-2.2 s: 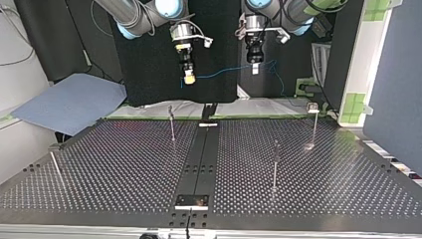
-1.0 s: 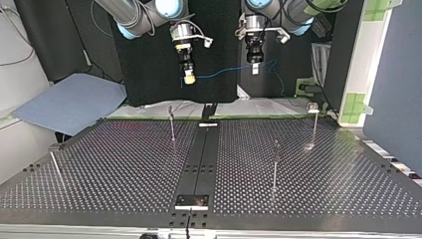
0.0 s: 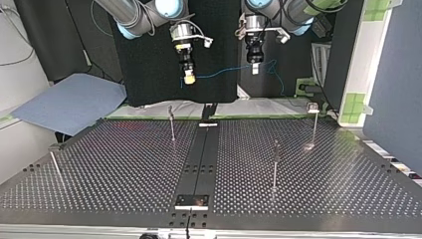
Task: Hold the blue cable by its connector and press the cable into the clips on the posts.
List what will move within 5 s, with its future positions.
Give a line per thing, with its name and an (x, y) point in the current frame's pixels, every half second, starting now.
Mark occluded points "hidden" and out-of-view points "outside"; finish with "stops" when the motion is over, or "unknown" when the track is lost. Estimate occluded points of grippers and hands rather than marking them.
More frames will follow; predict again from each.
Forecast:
blue cable: (249, 69) (249, 69) (250, 68) (250, 68) (251, 68) (252, 66) (252, 64) (251, 64) (251, 64) (253, 67) (255, 79)
robot's left gripper: (255, 73) (255, 73) (255, 73) (255, 73) (257, 72) (265, 67) (265, 67) (265, 67) (262, 63) (266, 71) (269, 85)
robot's right gripper: (190, 78) (190, 78) (190, 78) (190, 78) (190, 78) (190, 78) (190, 78) (190, 71) (193, 75) (194, 83) (197, 88)

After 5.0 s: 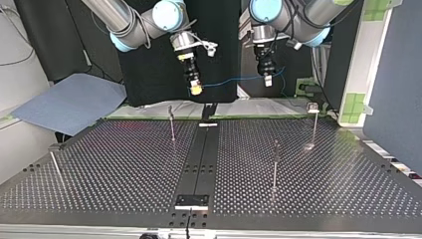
blue cable: (255, 79) (259, 89) (263, 102) (266, 111) (267, 114) (267, 121) (266, 128) (265, 134) (266, 138) (267, 142) (267, 147)
robot's left gripper: (269, 85) (281, 97) (299, 117) (298, 123) (305, 125) (304, 125) (300, 142) (296, 144) (297, 148) (294, 155) (296, 163)
robot's right gripper: (197, 88) (203, 99) (205, 108) (209, 115) (212, 121) (213, 130) (208, 135) (209, 138) (212, 145) (213, 145) (206, 151)

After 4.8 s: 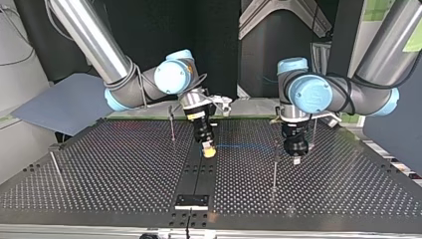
robot's left gripper: (297, 163) (301, 166) (301, 167) (301, 161) (295, 148) (295, 130) (288, 130) (285, 132) (281, 135) (279, 134) (265, 136)
robot's right gripper: (210, 148) (200, 155) (200, 155) (200, 154) (200, 153) (201, 152) (204, 149) (204, 149) (204, 149) (203, 149) (199, 150)

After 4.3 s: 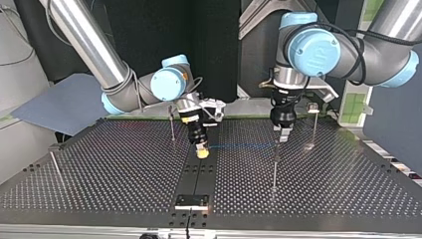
blue cable: (264, 144) (263, 144) (262, 143) (262, 143) (262, 143) (262, 143) (262, 144) (262, 145) (261, 144) (258, 141) (255, 136)
robot's left gripper: (281, 135) (273, 136) (260, 137) (257, 141) (255, 144) (255, 155) (259, 160) (257, 162) (251, 162) (238, 147) (228, 132)
robot's right gripper: (203, 149) (201, 150) (197, 151) (198, 151) (198, 151) (198, 151) (198, 151) (199, 149) (197, 149) (189, 144) (176, 133)

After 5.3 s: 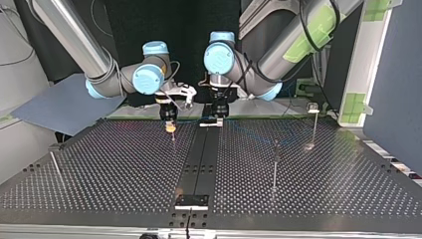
blue cable: (253, 133) (251, 131) (249, 128) (248, 126) (247, 126) (247, 124) (247, 125) (245, 127) (244, 129) (244, 132) (244, 134)
robot's left gripper: (219, 125) (208, 116) (202, 109) (199, 104) (194, 104) (188, 101) (190, 99) (186, 103) (185, 104) (179, 108) (179, 109)
robot's right gripper: (172, 123) (166, 114) (157, 106) (157, 97) (156, 97) (152, 96) (147, 96) (142, 101) (135, 104) stops

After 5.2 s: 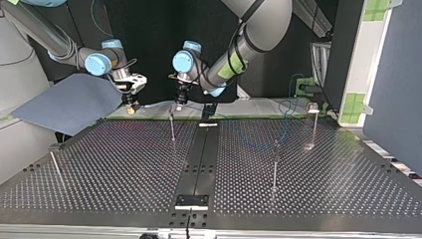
robot's left gripper: (179, 109) (180, 110) (178, 113) (181, 118) (176, 113) (176, 112) (180, 112) (184, 115) (184, 122) (185, 128) (188, 128)
robot's right gripper: (134, 108) (134, 109) (135, 110) (134, 110) (134, 110) (134, 110) (134, 110) (134, 110) (134, 112) (132, 115) (128, 118)

